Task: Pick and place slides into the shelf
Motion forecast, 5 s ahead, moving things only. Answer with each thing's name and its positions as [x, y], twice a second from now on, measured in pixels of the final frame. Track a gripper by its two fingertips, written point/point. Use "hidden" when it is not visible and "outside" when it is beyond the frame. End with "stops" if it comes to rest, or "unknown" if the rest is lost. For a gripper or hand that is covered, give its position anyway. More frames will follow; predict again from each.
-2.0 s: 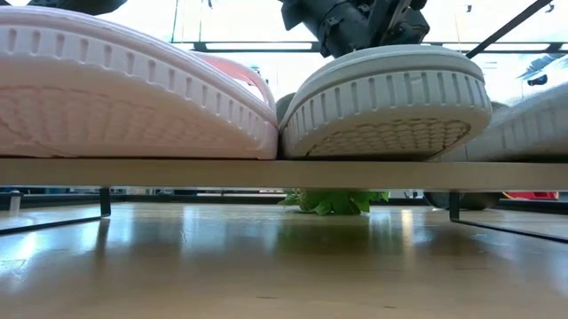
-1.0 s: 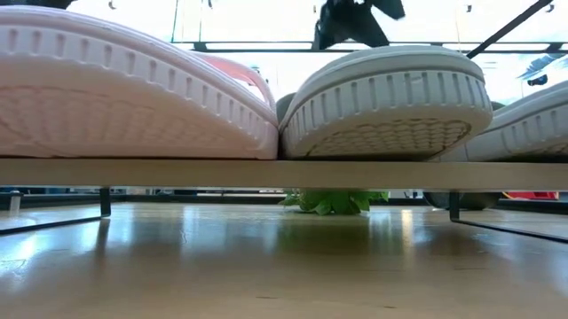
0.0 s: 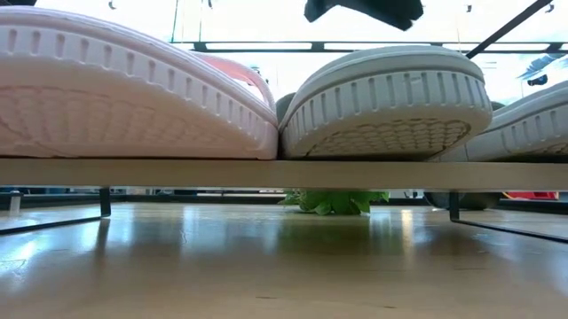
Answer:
robot's left gripper: [407, 37]/[417, 29] outside outside outside [244, 12]/[244, 11] [209, 31]/[209, 30] [181, 10]/[181, 9] outside [152, 14]/[152, 14] [151, 26]/[151, 26] [151, 33]/[151, 33]

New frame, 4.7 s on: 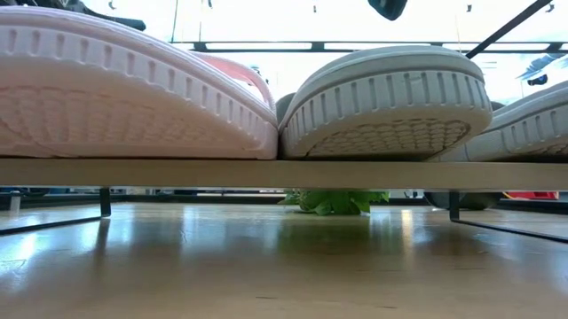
robot's left gripper: [150, 26]/[150, 26] [149, 41]/[149, 41] [149, 82]/[148, 81] stops
robot's right gripper: outside outside outside outside outside outside [452, 17]/[452, 17] [457, 21]/[457, 21] [458, 60]/[458, 60] [454, 78]/[454, 78] [453, 85]/[453, 85]

